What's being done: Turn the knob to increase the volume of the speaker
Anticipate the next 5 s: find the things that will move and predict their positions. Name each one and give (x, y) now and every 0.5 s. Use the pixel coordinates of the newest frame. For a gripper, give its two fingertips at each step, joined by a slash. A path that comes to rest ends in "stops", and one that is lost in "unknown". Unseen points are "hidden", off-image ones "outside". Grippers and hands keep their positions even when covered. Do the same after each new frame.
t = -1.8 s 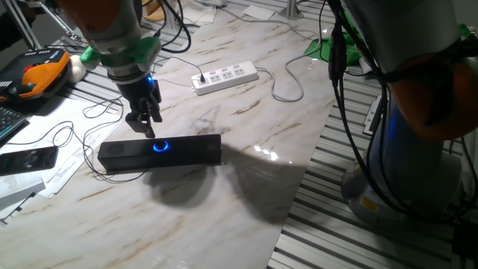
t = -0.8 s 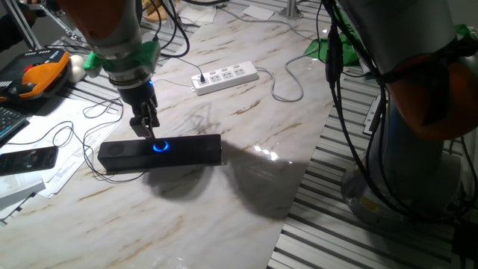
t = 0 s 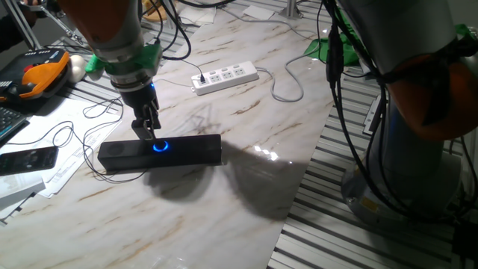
gripper: (153, 141)/(157, 128) (154, 145)/(157, 132) (154, 146)/(157, 133) (154, 146)/(158, 133) (155, 147)/(158, 134) (156, 148)/(160, 135) (157, 149)/(160, 136) (159, 147)/(161, 140) stops

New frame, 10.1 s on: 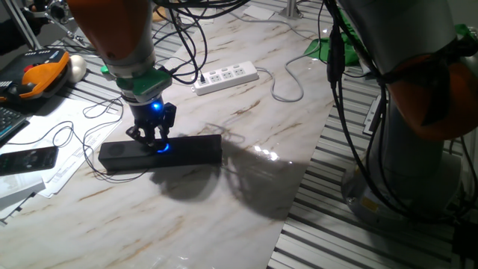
gripper: (156, 148)/(164, 143) (156, 148)/(165, 143) (156, 148)/(165, 143) (155, 148)/(165, 143) (154, 148)/(164, 142) (149, 146)/(164, 135) stops

